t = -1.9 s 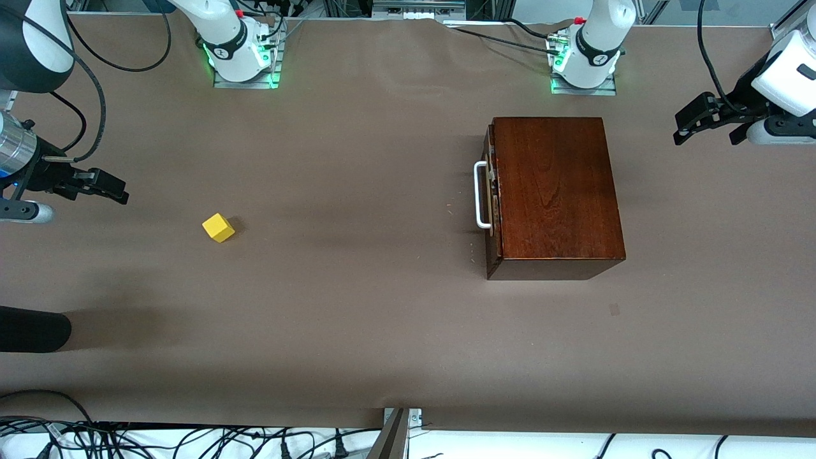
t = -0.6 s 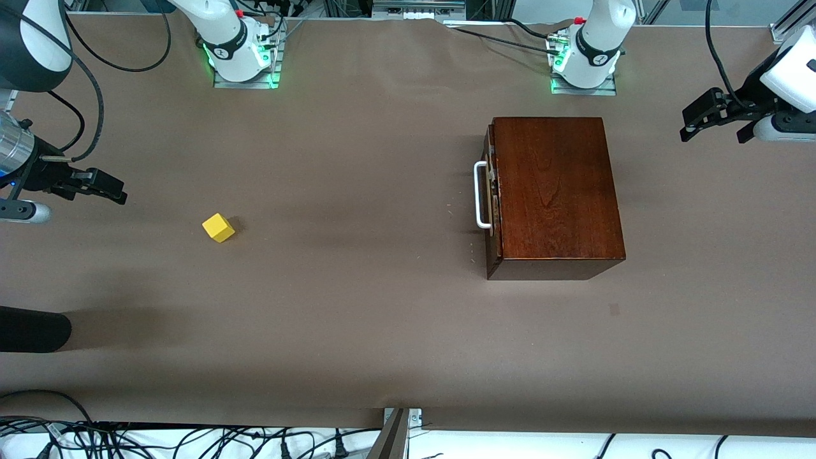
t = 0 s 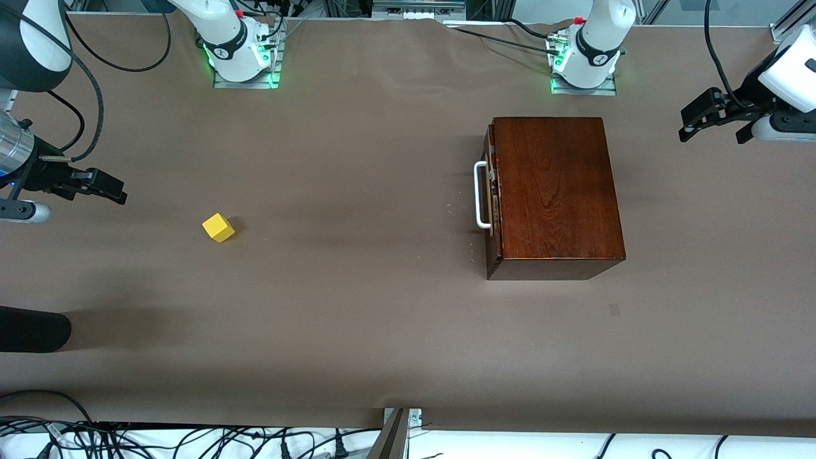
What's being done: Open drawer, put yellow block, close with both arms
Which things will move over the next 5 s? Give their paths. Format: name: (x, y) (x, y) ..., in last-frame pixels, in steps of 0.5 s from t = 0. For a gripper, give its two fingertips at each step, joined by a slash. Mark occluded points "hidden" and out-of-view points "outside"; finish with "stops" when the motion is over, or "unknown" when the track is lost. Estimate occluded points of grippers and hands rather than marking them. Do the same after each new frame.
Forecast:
robot's left gripper: (683, 136)/(736, 138) (680, 139)/(734, 141) (673, 145)/(727, 149) (655, 150)/(709, 155) (592, 146)/(647, 151) (512, 161)/(561, 164) (446, 177)/(487, 177) (442, 188)/(480, 188) (446, 196)/(481, 196) (446, 201)/(481, 202) (441, 202)/(476, 202)

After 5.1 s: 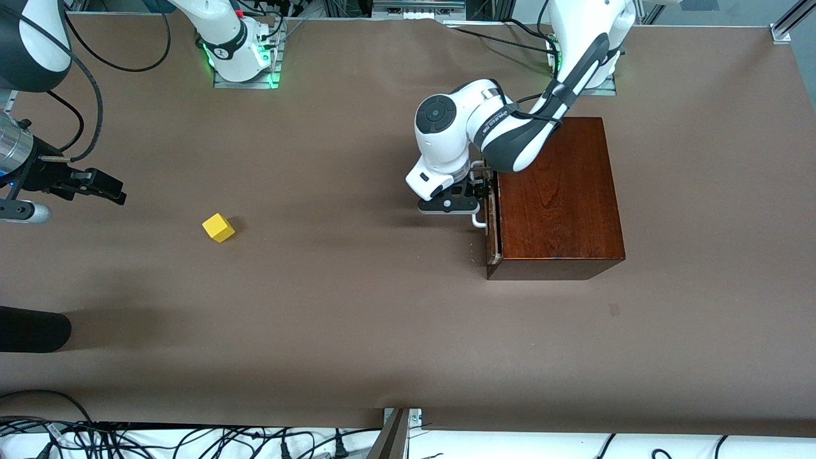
wooden drawer with white handle: (541, 195) (522, 195) (498, 195) (485, 195) stops
robot's left gripper: (438, 202)/(474, 202) (420, 200)/(455, 199) (394, 195)/(430, 194) (384, 194)/(419, 193) (390, 189)/(427, 187) (415, 158)/(457, 152) (507, 137)/(557, 134) (613, 142)/(666, 140) (659, 143)/(714, 143) (684, 145)/(738, 144) (694, 147)/(748, 146)
robot's right gripper: (75, 196)/(121, 200) (75, 196)/(122, 200) (75, 196)/(122, 200) (75, 196)/(122, 200) (76, 196)/(122, 200) (94, 208)/(138, 212) (140, 219)/(180, 217) (157, 220)/(195, 210) (173, 224)/(207, 207) (187, 231)/(218, 213) (196, 238)/(226, 219)

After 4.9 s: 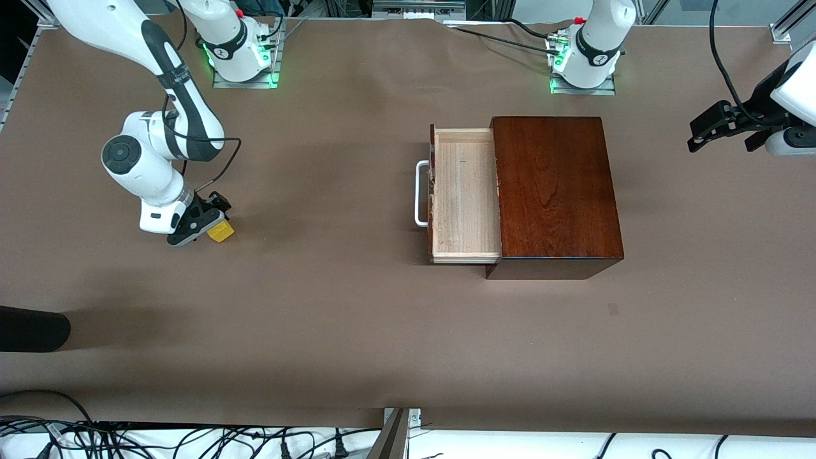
yellow block: (218, 228) (219, 229) (219, 228) (219, 226) (218, 223) (258, 208) (305, 191) (349, 185) (393, 179) (434, 175) (449, 187)
robot's left gripper: (692, 146)/(745, 145) (700, 153)/(754, 151) (699, 160)/(753, 158) stops
robot's right gripper: (194, 237)/(224, 218) (201, 240)/(229, 222) (209, 238)/(226, 227) (202, 239)/(219, 227) (204, 232)/(223, 216) (242, 215)/(261, 198) (294, 198)/(313, 179) (345, 182)/(361, 161) (391, 179)/(404, 157) (425, 184)/(435, 162) (442, 198)/(451, 177)

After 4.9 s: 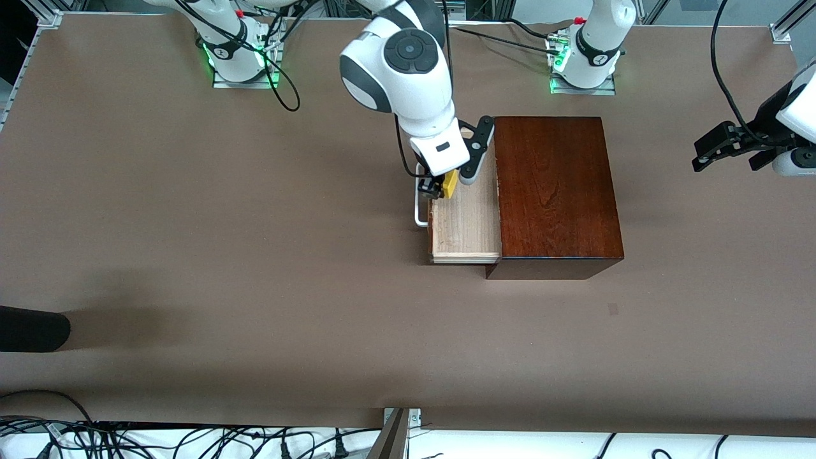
yellow block: (447, 185) (456, 193) (459, 199) stops
robot's left gripper: (696, 166)/(750, 164) (696, 166)/(750, 164) (695, 167)/(749, 165) (695, 167)/(749, 165) (695, 167)/(749, 165) (696, 167)/(750, 165) (698, 168)/(751, 167) (699, 169)/(751, 167) (691, 169)/(744, 168) (678, 161)/(731, 163) (675, 160)/(729, 161)
robot's right gripper: (439, 194)/(447, 174) (451, 204)/(458, 184) (458, 208)/(465, 189) (459, 209)/(465, 190) (458, 210)/(464, 191) (458, 211)/(463, 193) (453, 217)/(463, 185) (445, 210)/(457, 177) (383, 221)/(406, 184) (274, 251)/(310, 218) (198, 236)/(246, 216)

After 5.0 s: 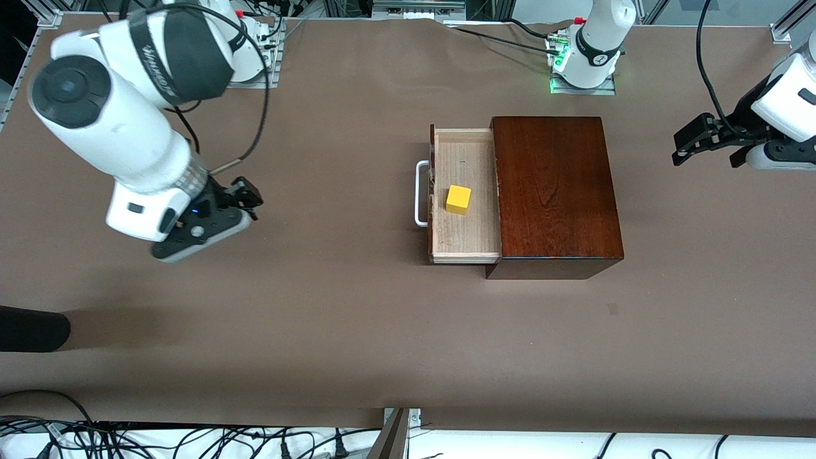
yellow block: (458, 200) (458, 200) (458, 200) (458, 200) (458, 200) (458, 200) (458, 200) (463, 200) (475, 200) (492, 199) hidden
wooden drawer with white handle: (485, 195) (485, 195) (485, 195) (485, 195) (485, 195) (485, 195) (485, 195) (491, 195) (504, 195) (527, 195) (541, 195)
robot's left gripper: (676, 160)/(729, 161) (604, 155)/(655, 152) (493, 154)/(538, 143) (409, 169)/(443, 149) (395, 179)/(410, 167) (400, 182)/(400, 181) (401, 188)/(401, 188) (409, 197)/(409, 197) (425, 197)/(425, 197) (466, 199)/(466, 199) (482, 199)/(483, 198)
robot's right gripper: (202, 238)/(250, 217) (118, 206)/(170, 200) (74, 178)/(125, 184) (56, 172)/(107, 180) stops

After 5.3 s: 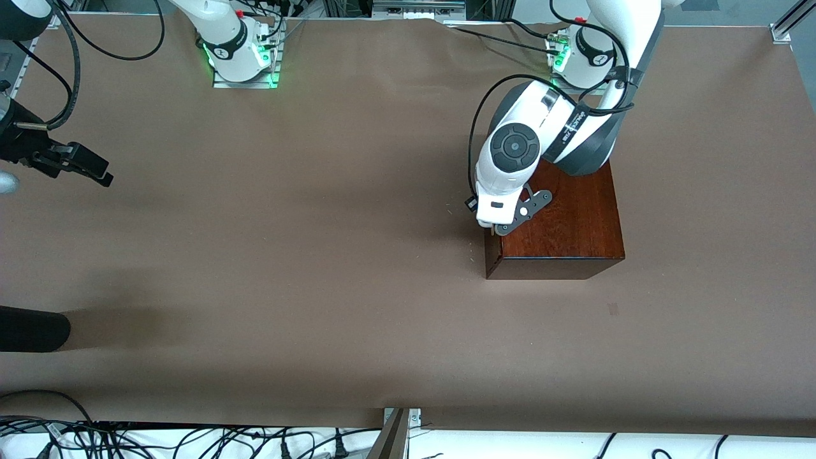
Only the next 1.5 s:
robot's left gripper: (487, 198)/(487, 198) (469, 180)/(476, 175) (514, 169)/(552, 156) (617, 147)/(664, 145)

